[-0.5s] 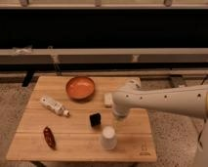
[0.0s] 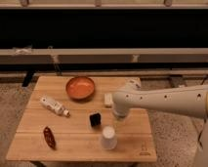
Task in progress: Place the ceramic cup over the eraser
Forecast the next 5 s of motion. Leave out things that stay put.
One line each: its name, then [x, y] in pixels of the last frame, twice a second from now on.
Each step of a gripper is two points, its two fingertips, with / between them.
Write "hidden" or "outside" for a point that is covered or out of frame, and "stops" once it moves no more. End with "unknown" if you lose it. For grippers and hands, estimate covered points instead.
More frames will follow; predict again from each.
robot's right gripper: [115, 131]/[112, 109] [115, 131]/[112, 109] [115, 131]/[112, 109] [115, 131]/[112, 109] [121, 130]/[118, 108] [128, 136]/[124, 113] [120, 145]/[114, 118] [113, 144]/[106, 119] [110, 149]/[103, 124] [108, 146]/[103, 128] [109, 134]/[108, 131]

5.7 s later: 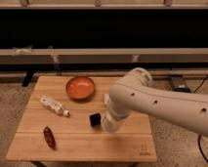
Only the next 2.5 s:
white ceramic cup: [111, 121] [102, 117] [94, 114] [93, 116] [92, 118] [96, 122]
robot's right gripper: [109, 118]/[109, 116] [99, 109]/[98, 108] [93, 113]/[90, 108] [93, 121]/[85, 105] [92, 125]/[81, 105] [95, 124]/[85, 104]

